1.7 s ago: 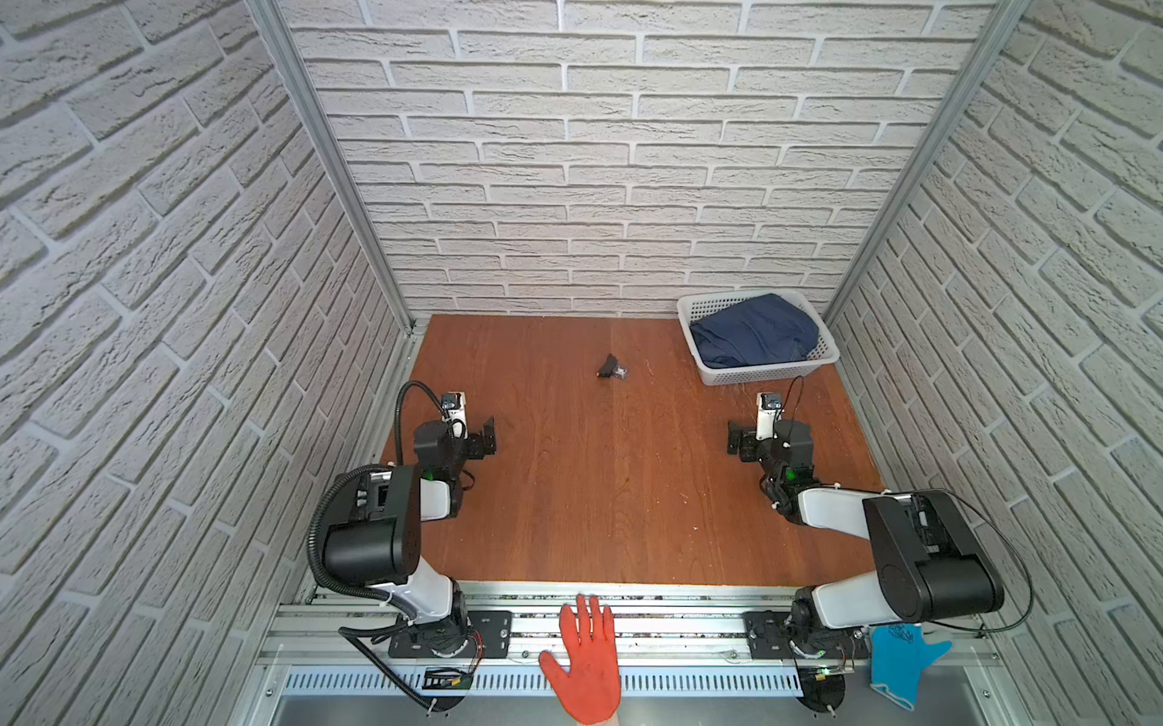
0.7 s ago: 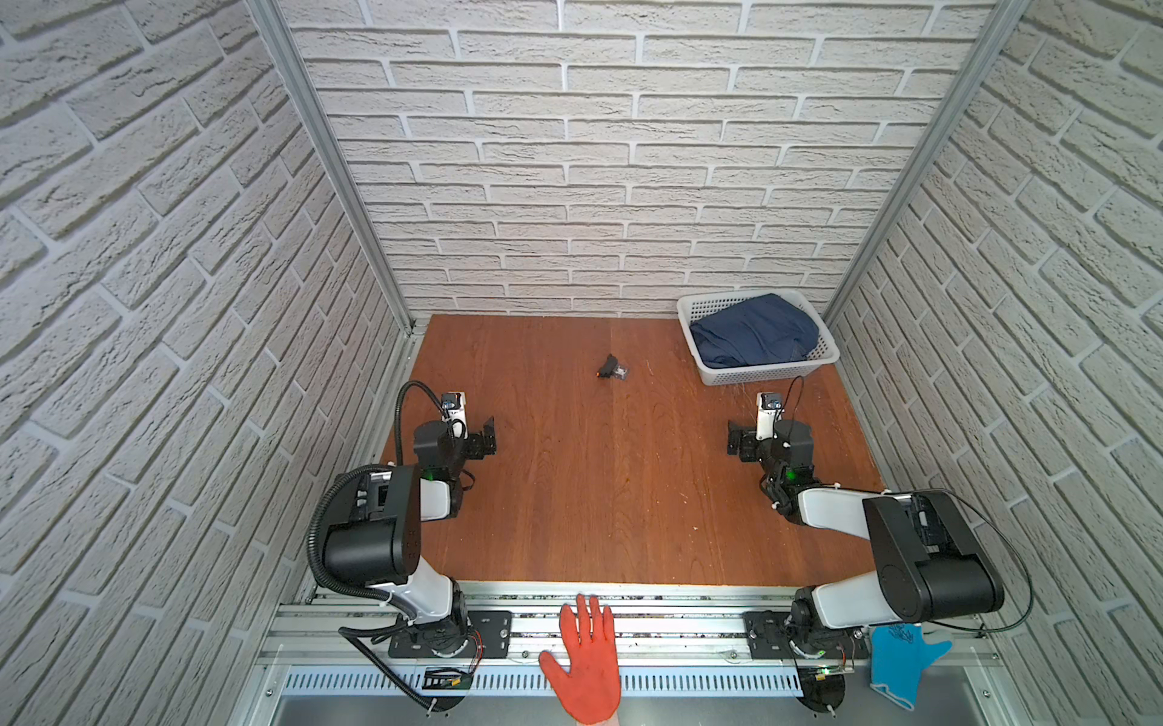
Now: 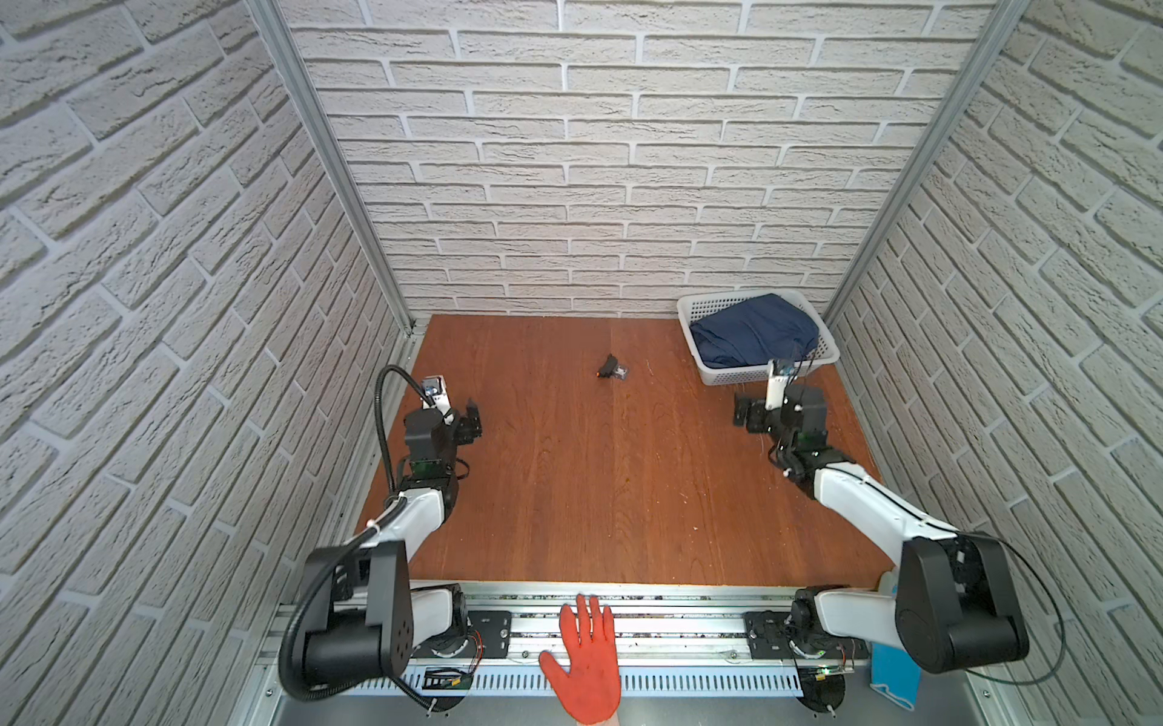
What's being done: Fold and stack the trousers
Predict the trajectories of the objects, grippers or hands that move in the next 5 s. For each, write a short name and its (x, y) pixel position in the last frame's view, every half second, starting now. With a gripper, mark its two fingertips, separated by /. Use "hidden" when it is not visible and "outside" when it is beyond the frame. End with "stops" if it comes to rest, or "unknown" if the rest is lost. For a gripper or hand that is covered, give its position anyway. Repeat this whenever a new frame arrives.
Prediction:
dark blue denim trousers: (754, 334) (754, 334) (754, 334) (754, 334) (752, 333) (743, 329) (734, 325) (725, 283) (705, 296) (677, 368) (649, 440)
robot's left gripper: (429, 410)/(469, 401) (458, 358)/(502, 346) (522, 383)/(566, 378) (546, 392)/(589, 391) (549, 394)/(593, 394) (551, 394)/(595, 394) (546, 398)/(590, 397) (532, 404)/(578, 400) (504, 416)/(552, 409) (487, 435)/(536, 428) (494, 450)/(542, 446)
robot's right gripper: (736, 392)/(779, 394) (764, 320)/(804, 342) (770, 318)/(805, 342) (774, 326)/(806, 349) (758, 328)/(784, 349) (749, 333)/(769, 354) (745, 325)/(748, 327) (771, 201)/(774, 205) (725, 264)/(730, 266) (640, 419)/(668, 417) (644, 418)/(687, 417)

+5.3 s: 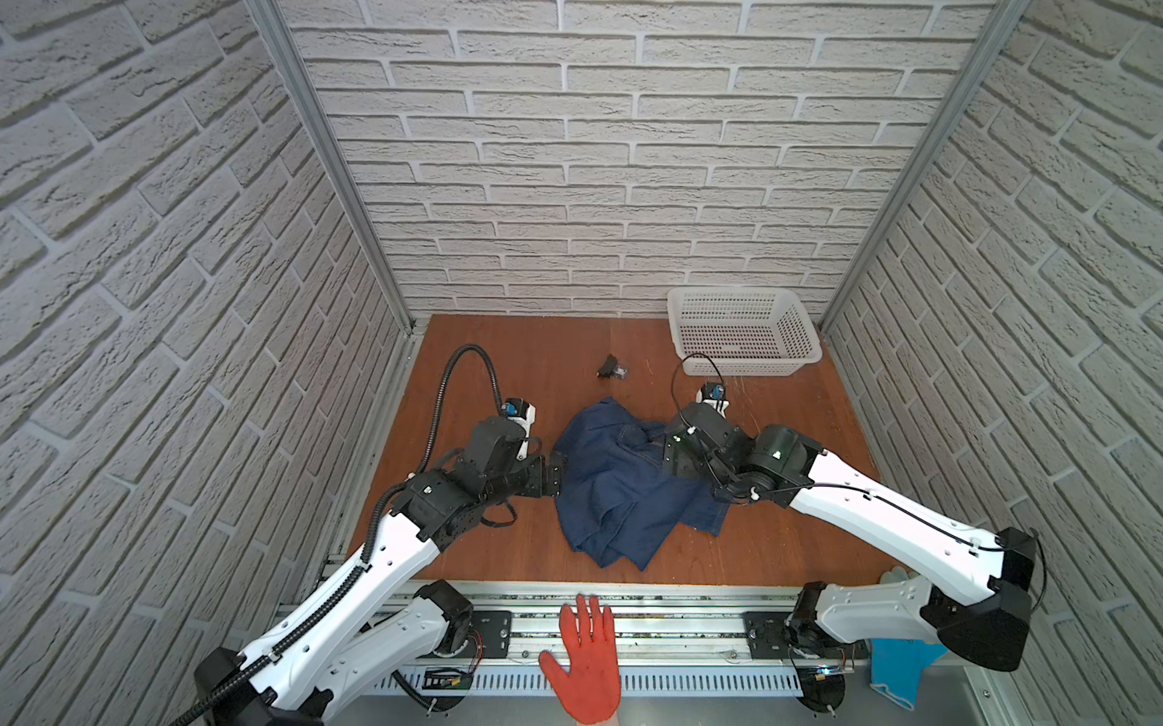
dark blue denim trousers: (632, 483) (632, 483) (632, 483) (639, 476) (654, 468) (618, 437) (611, 408) (630, 460) (636, 488) stops
robot's left gripper: (520, 461)/(565, 459) (551, 517)/(593, 520) (563, 528)/(606, 528) (564, 534)/(604, 533) (563, 469)/(564, 468) (502, 386)/(503, 386) (496, 336)/(496, 337) (514, 422)/(515, 423) (525, 470)/(526, 470) (515, 469)/(516, 469) (514, 469)/(517, 469)
robot's right gripper: (667, 446)/(713, 451) (663, 462)/(699, 479) (654, 453)/(676, 467) (666, 416)/(667, 416) (694, 396)/(695, 397) (711, 369)/(712, 370) (703, 346)/(704, 346) (701, 405)/(702, 405) (710, 450)/(742, 451) (743, 467)/(784, 492) (738, 505)/(759, 538)

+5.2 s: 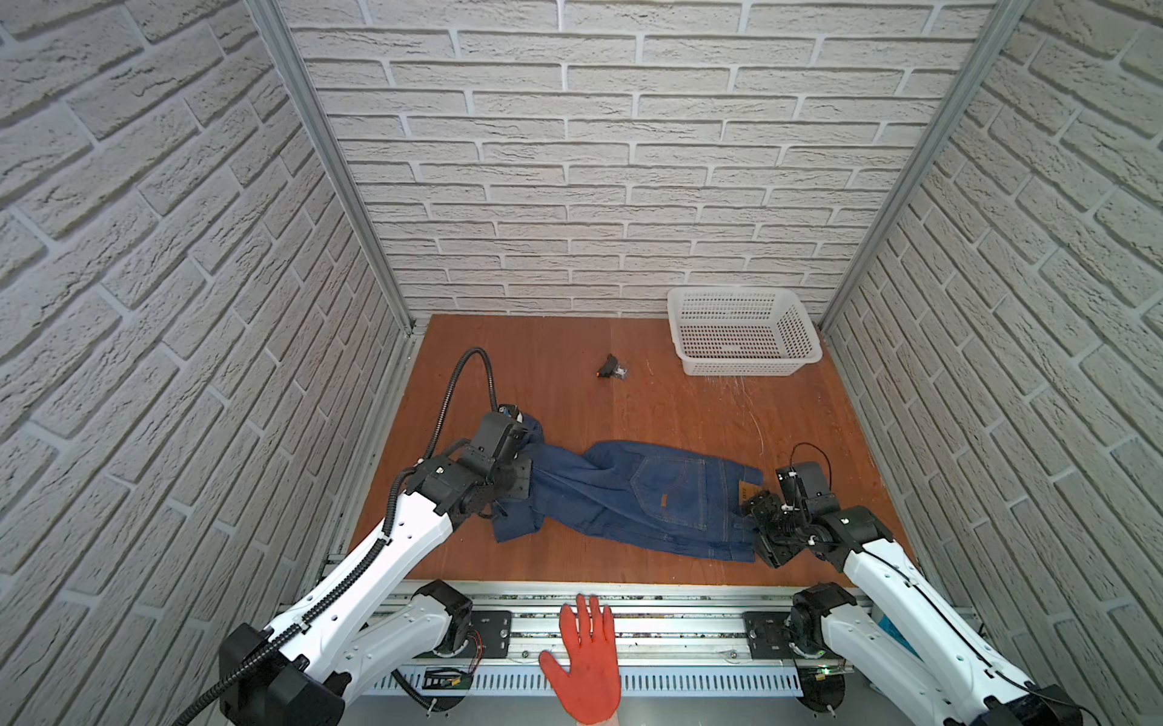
dark blue denim trousers: (631, 492) (631, 492) (630, 491) (634, 490) (663, 501) (709, 492) (730, 485) (716, 482) (700, 483) (681, 502) (672, 509)
robot's left gripper: (514, 470)/(517, 470) (514, 470)/(517, 470) (514, 470)/(517, 470) (511, 470)/(519, 470) (500, 474)/(542, 472) (498, 486)/(540, 476) (516, 497)/(543, 481) (532, 495)/(532, 495) (449, 417)/(450, 416) (446, 493)/(465, 484) (464, 503)/(485, 491)
robot's right gripper: (735, 511)/(751, 544) (733, 521)/(741, 543) (729, 519)/(737, 542) (741, 514)/(741, 515) (802, 460)/(802, 461) (868, 403)/(869, 404) (872, 402)/(873, 403) (868, 405)/(869, 406) (882, 413)/(883, 414) (874, 438)/(875, 439) (874, 441)/(874, 442)

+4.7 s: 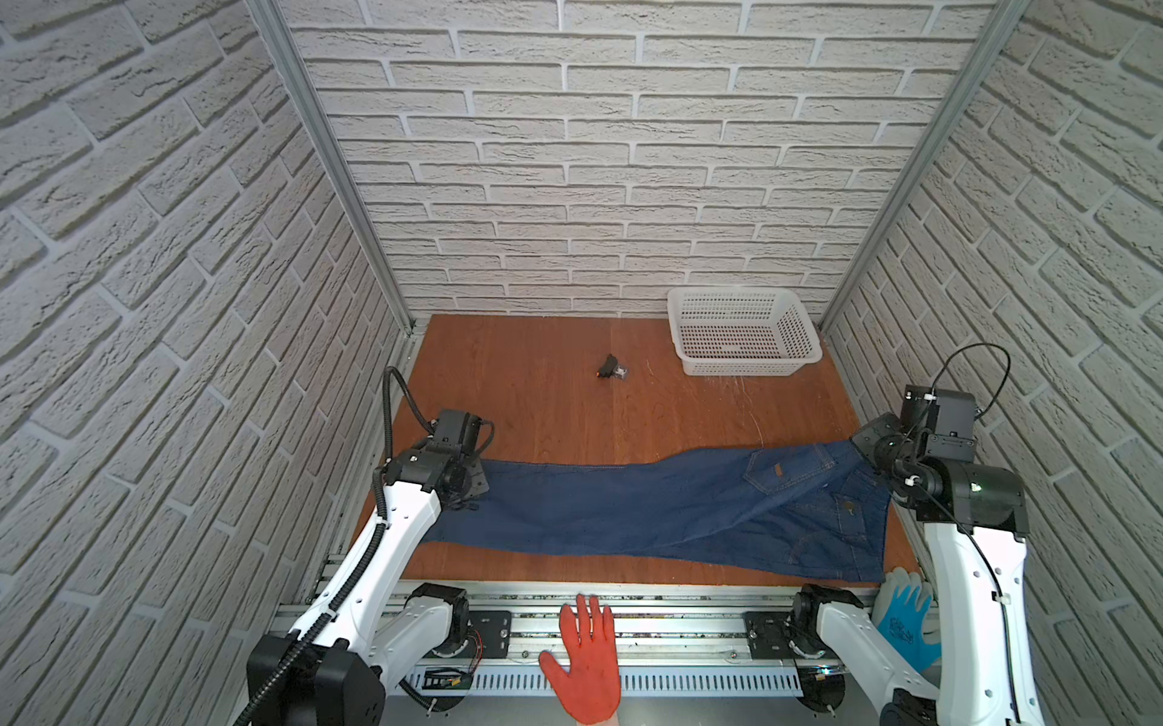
dark blue denim trousers: (674, 508) (671, 510) (671, 510) (671, 510) (668, 511) (661, 501) (656, 488) (652, 474) stops
robot's left gripper: (456, 491)/(464, 487) (477, 526)/(504, 507) (479, 558)/(503, 524) (491, 526)/(491, 526) (430, 482)/(430, 481) (447, 446)/(447, 445) (485, 403)/(485, 402) (496, 375)/(498, 374) (490, 360)/(504, 353) (485, 384)/(505, 374) (482, 432)/(513, 420)
robot's right gripper: (876, 440)/(877, 441) (869, 442)/(869, 443) (861, 438)/(862, 439) (863, 438)/(864, 439) (886, 451)/(887, 452) (857, 433)/(858, 434) (832, 414)/(832, 414) (821, 396)/(822, 396) (824, 380)/(827, 384) (807, 383)/(822, 398) (745, 433)/(762, 446)

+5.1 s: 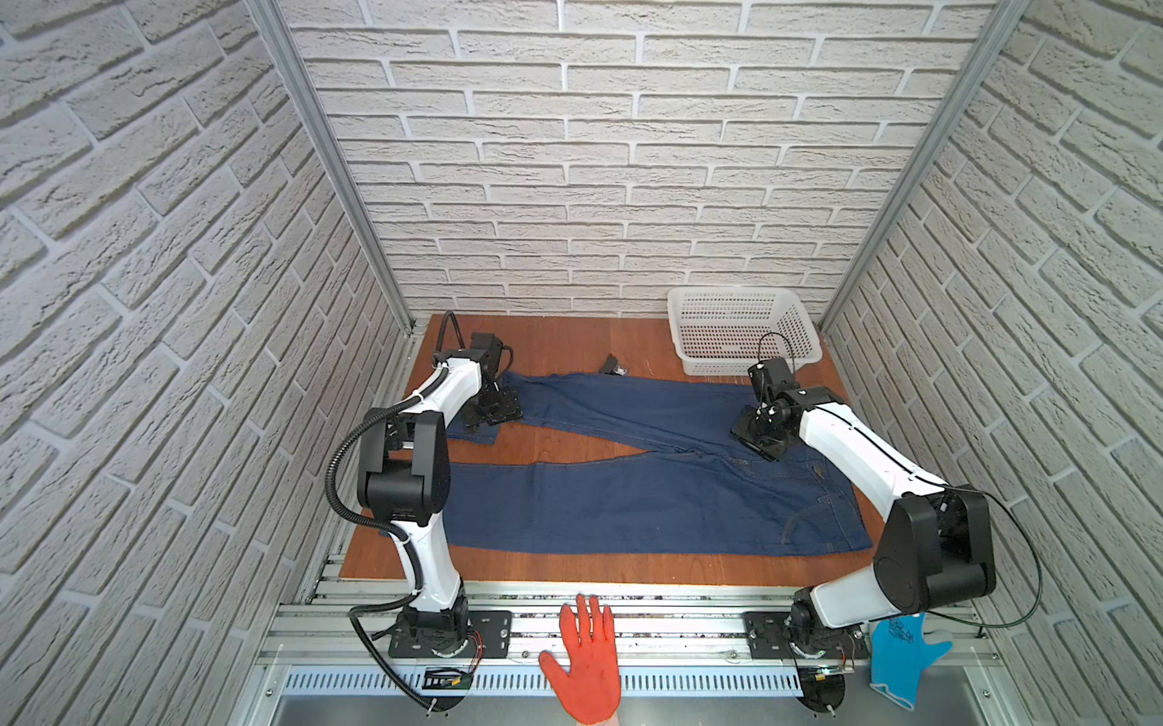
robot's left gripper: (482, 431)/(513, 420) (479, 440)/(503, 433) (486, 436)/(486, 436) (458, 350)/(458, 350) (438, 372)/(455, 366) (427, 351)/(458, 338) (450, 489)/(478, 468) (441, 517)/(465, 491) (420, 528)/(442, 498) (444, 510)/(464, 482) (438, 507)/(455, 478)
robot's right gripper: (734, 436)/(753, 448) (723, 449)/(740, 459) (723, 450)/(739, 459) (723, 444)/(738, 453) (726, 442)/(742, 451) (743, 434)/(763, 447) (772, 485)/(791, 501) (775, 512)/(791, 531) (782, 532)/(799, 552) (795, 480)/(799, 486) (793, 500)/(796, 506)

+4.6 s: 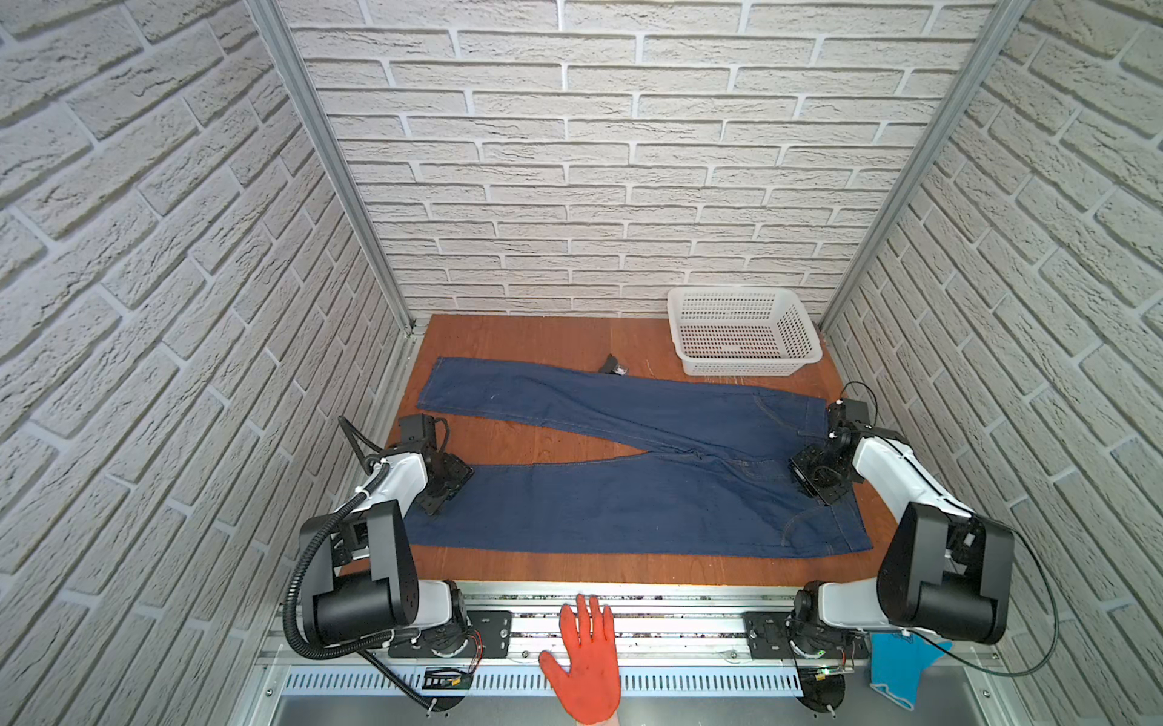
robot's right gripper: (794, 483)/(797, 487) (793, 501)/(796, 508) (797, 519)/(804, 531) (828, 454)/(841, 475) (812, 430)/(825, 447) (820, 433)/(835, 452) (818, 434)/(835, 454) (816, 436)/(835, 457) (824, 447)/(828, 451) (834, 442)/(835, 443) (845, 435)/(849, 439)

